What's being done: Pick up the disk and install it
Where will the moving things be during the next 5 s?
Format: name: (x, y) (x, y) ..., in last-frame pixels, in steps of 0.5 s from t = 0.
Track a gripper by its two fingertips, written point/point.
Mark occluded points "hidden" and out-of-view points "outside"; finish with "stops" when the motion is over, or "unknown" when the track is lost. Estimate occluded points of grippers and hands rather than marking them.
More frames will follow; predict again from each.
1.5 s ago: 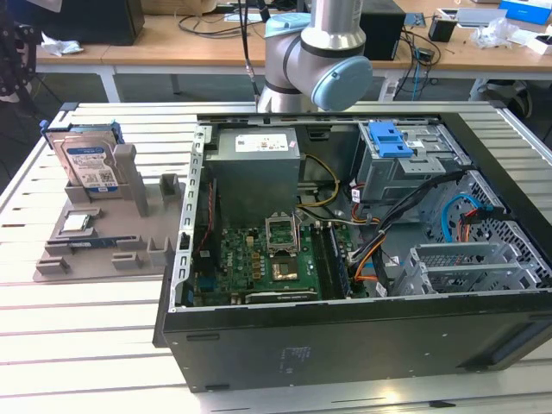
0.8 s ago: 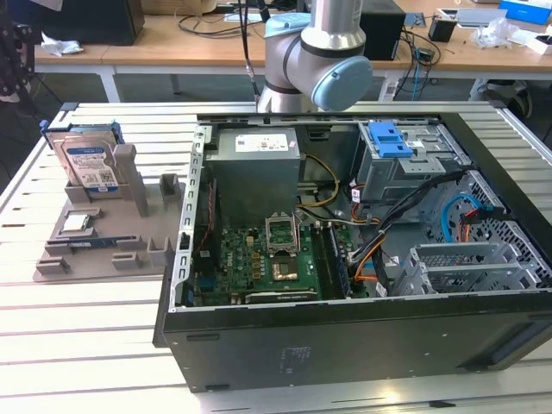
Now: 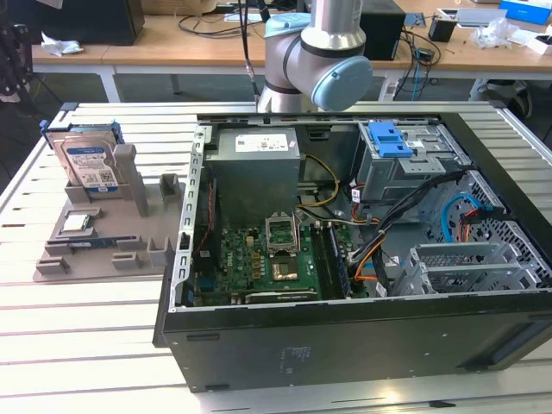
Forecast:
black robot gripper: (20, 116)/(28, 100) (19, 116)/(28, 100) (19, 116)/(28, 100) (18, 118)/(30, 99) (16, 120)/(34, 96) (16, 119)/(37, 94) (17, 119)/(38, 93) (19, 118)/(39, 93) (21, 118)/(41, 93) (23, 120)/(41, 96) (25, 121)/(42, 98)

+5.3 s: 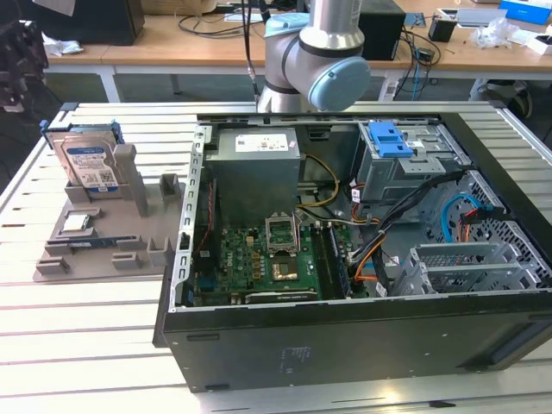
black robot gripper: (26, 122)/(42, 100) (30, 123)/(45, 102) (38, 123)/(50, 103) (44, 127)/(54, 108) (50, 132)/(59, 114) (54, 137)/(63, 119) (59, 142)/(67, 124) (63, 147)/(71, 129) (67, 152)/(75, 134) (69, 155)/(76, 137) (70, 157)/(77, 140)

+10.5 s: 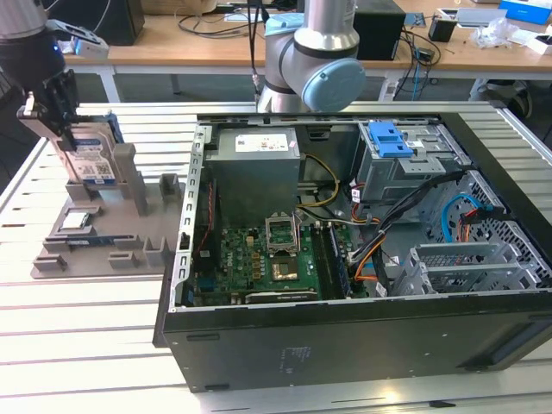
hard disk in blue caddy: (85, 153) (83, 149) (82, 146) (81, 142) (80, 138) (77, 131) (75, 124) (73, 117) (70, 109) (67, 100) (64, 91)
black robot gripper: (68, 150)/(71, 141) (66, 147)/(69, 138) (65, 143)/(67, 134) (63, 139)/(66, 130) (60, 133)/(62, 124) (56, 126)/(59, 117) (52, 119)/(55, 110) (48, 111)/(52, 103) (44, 102)/(47, 93) (40, 93)/(43, 84) (35, 84)/(39, 75)

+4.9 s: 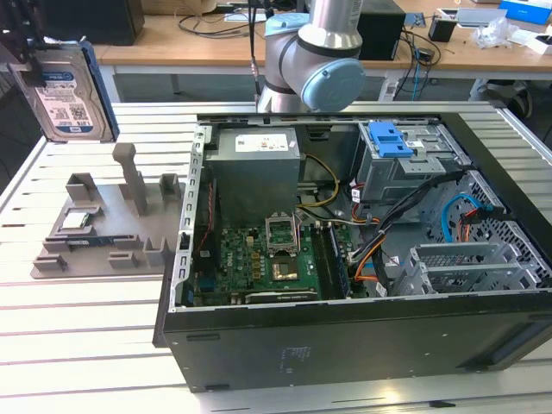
hard disk in blue caddy: (65, 93) (61, 85) (58, 76) (55, 68) (52, 60) (49, 52) (46, 45) (42, 37) (38, 29) (35, 21) (31, 13)
black robot gripper: (36, 85)/(40, 77) (31, 76)/(35, 68) (27, 67)/(31, 59) (22, 58)/(26, 50) (17, 49)/(22, 41) (13, 39)/(17, 32) (9, 30)/(13, 23) (5, 21)/(9, 14) (2, 11)/(6, 5) (0, 5)/(3, 0) outside

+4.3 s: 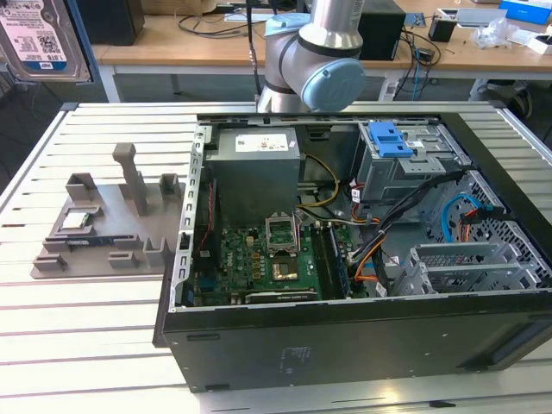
hard disk in blue caddy: (36, 24) (33, 16) (29, 8) (28, 6) (29, 6) (31, 8) (45, 8) (62, 9) (76, 10) (88, 12) (98, 13)

